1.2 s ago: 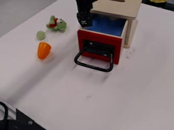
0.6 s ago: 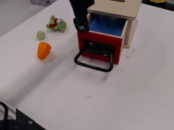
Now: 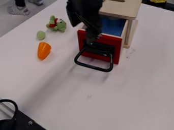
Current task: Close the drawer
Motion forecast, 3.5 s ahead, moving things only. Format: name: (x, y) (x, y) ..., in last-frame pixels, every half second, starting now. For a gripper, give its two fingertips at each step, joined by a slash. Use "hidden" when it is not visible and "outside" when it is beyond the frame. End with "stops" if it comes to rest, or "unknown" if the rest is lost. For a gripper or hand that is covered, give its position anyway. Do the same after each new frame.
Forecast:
red drawer with black handle: (102, 40) (102, 40) (102, 40) (104, 36) (107, 30) (110, 24) stops
black robot gripper: (74, 26)/(89, 44) (88, 43)/(107, 54) (88, 49)/(108, 56) (89, 45)/(110, 51) (92, 36)/(113, 40) (94, 28)/(115, 32) (94, 22)/(115, 26) (92, 15)/(114, 19)

